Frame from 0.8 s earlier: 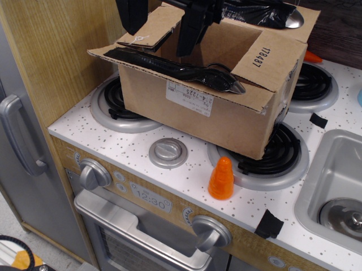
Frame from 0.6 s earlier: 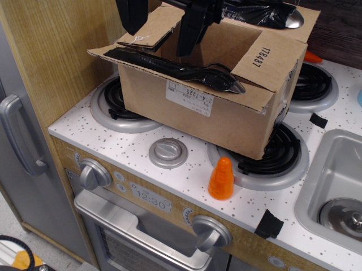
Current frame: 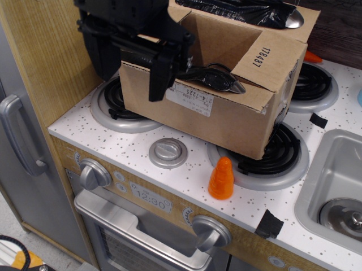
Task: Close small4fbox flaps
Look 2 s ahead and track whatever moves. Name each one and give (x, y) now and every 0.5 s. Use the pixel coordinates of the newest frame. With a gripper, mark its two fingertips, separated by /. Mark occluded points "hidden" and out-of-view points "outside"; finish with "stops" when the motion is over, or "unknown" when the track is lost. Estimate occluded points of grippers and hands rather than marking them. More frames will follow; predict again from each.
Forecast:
cardboard box flap with taped spoon: (182, 76) (183, 73) (187, 60) (193, 51) (201, 45)
black robot gripper: (106, 80)/(156, 101) (121, 81)/(165, 100) (138, 73)/(180, 90) (158, 56)/(197, 73) (178, 33)/(215, 51)

